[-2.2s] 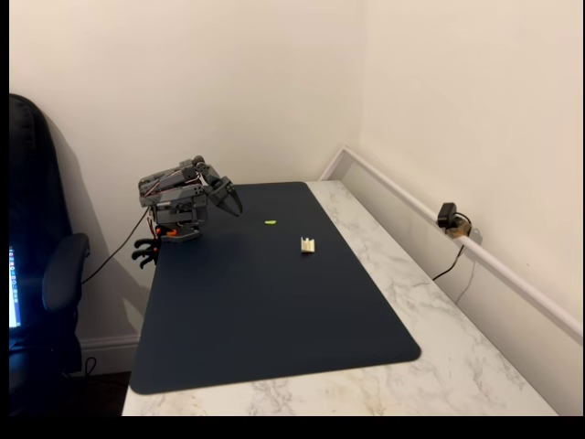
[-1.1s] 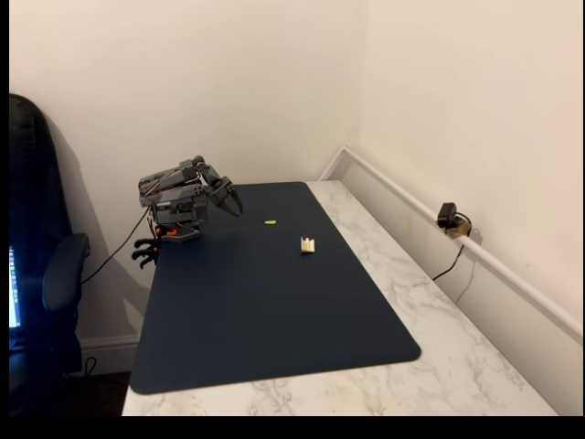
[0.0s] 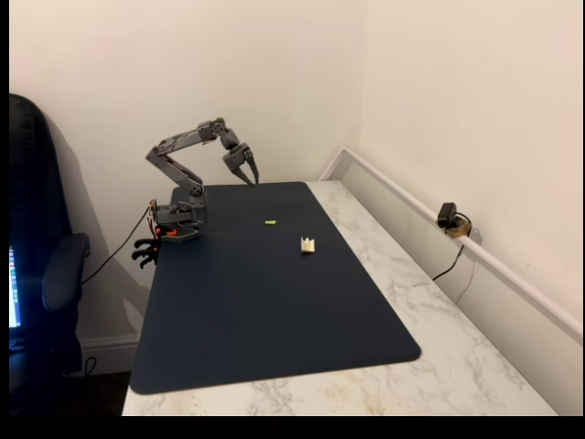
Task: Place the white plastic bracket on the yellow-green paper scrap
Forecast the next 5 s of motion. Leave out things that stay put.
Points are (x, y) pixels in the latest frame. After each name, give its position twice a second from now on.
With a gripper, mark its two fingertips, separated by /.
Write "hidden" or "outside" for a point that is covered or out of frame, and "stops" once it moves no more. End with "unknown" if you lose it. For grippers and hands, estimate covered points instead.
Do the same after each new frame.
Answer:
white plastic bracket: (308, 245) (308, 245) (308, 245) (308, 245) (308, 245) (308, 245) (309, 245) (309, 245) (305, 244) (298, 243) (292, 241)
gripper: (253, 187)/(258, 184) (268, 193)/(273, 190) (275, 204)/(280, 202) (289, 214)/(303, 211) (299, 226)/(316, 220) (301, 235)/(319, 228) (301, 244)/(320, 236) (302, 249)/(320, 240) (300, 250)/(316, 242) (297, 251)/(311, 245) (295, 252)/(306, 248)

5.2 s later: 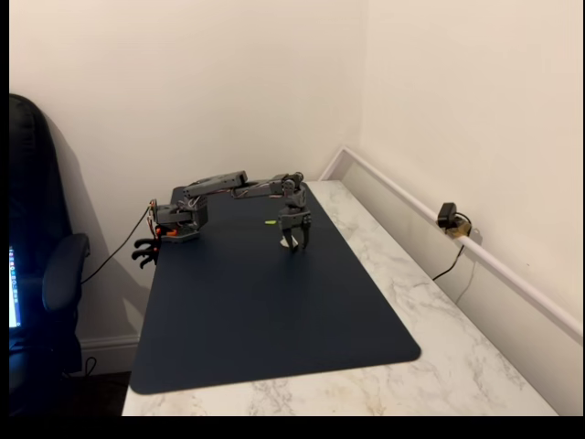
white plastic bracket: (289, 241) (289, 240) (290, 240) (292, 238) (292, 238) (292, 238) (294, 237) (295, 234) (296, 231) (288, 226) (280, 220)
gripper: (293, 252)/(304, 250) (290, 248)/(305, 244) (287, 243)/(305, 238) (288, 241)/(305, 236) (281, 234)/(299, 230) (283, 235)/(303, 231) (287, 240)/(307, 235) (289, 239)/(306, 235) (291, 238)/(303, 234) (283, 232)/(295, 228) (275, 226)/(287, 221)

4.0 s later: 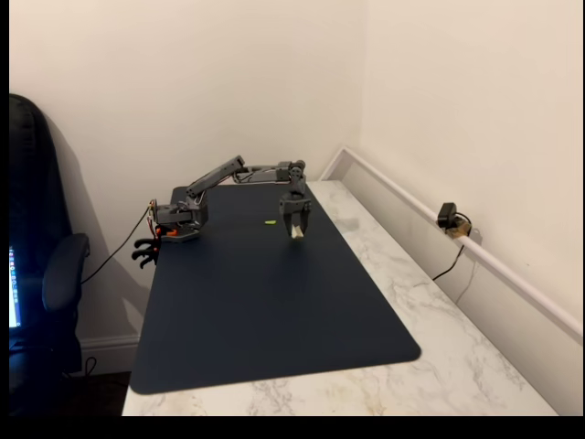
white plastic bracket: (296, 231) (288, 226) (280, 220) (271, 214) stops
gripper: (291, 238)/(303, 234) (283, 232)/(295, 228) (275, 226)/(287, 221) (268, 219)/(279, 215) (267, 221)/(277, 216) (268, 220)/(276, 215) (272, 206)/(277, 203) (270, 204)/(273, 201) (259, 210)/(261, 207) (249, 212)/(252, 208) (242, 216)/(244, 213)

